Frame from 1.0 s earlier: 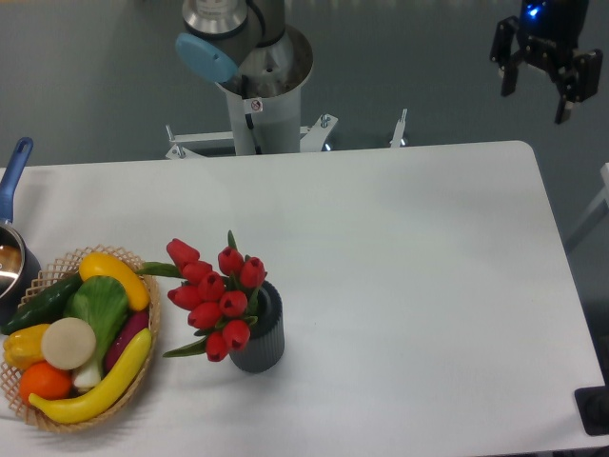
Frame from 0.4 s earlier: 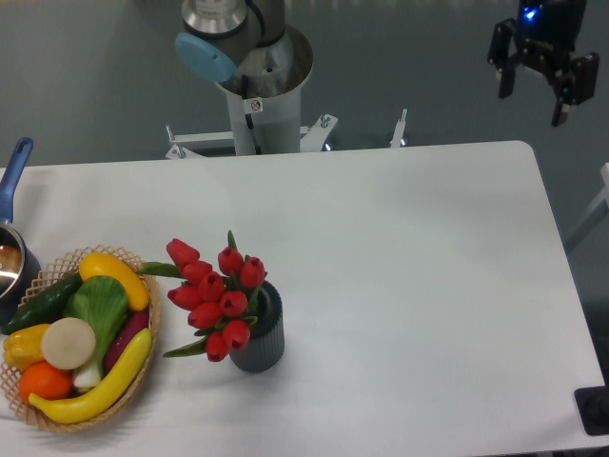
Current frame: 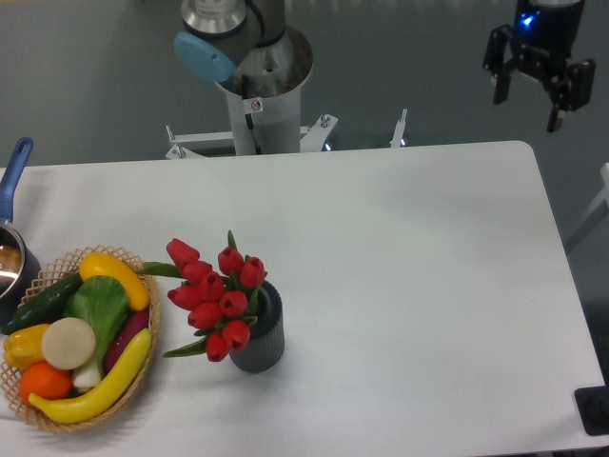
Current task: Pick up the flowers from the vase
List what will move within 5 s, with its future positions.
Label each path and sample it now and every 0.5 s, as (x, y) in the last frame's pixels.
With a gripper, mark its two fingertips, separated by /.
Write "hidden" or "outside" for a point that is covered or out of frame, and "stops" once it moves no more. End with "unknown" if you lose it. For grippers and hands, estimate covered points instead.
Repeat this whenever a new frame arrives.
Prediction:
gripper: (551, 127)/(500, 102) (531, 152)/(474, 132) (506, 177)/(446, 158) (441, 221)/(383, 196) (396, 264)/(342, 232) (349, 294)/(301, 257) (304, 300)/(261, 260) (271, 305)/(232, 262) (259, 316)/(222, 271) (254, 325)/(219, 280) (243, 322)/(222, 295)

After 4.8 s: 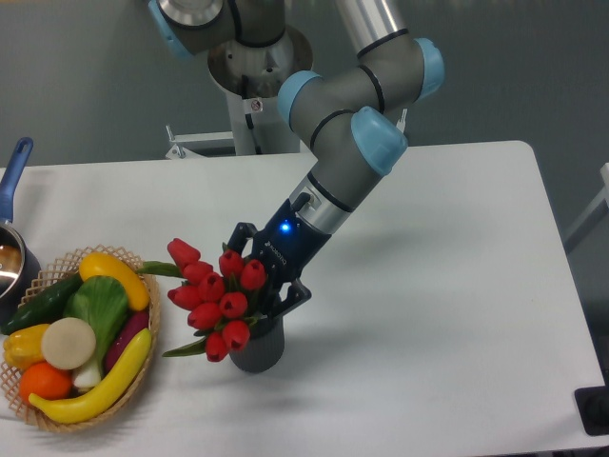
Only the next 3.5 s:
red tulip bouquet: (220, 301) (221, 300) (227, 292) (226, 270) (227, 236) (252, 206) (349, 202) (403, 199)
gripper: (246, 324)/(221, 291) (242, 320)/(224, 297) (247, 316)/(227, 292) (241, 297)/(217, 273) (240, 276)/(213, 252) (256, 239)/(224, 215) (350, 222)/(315, 201) (440, 241)/(403, 225)

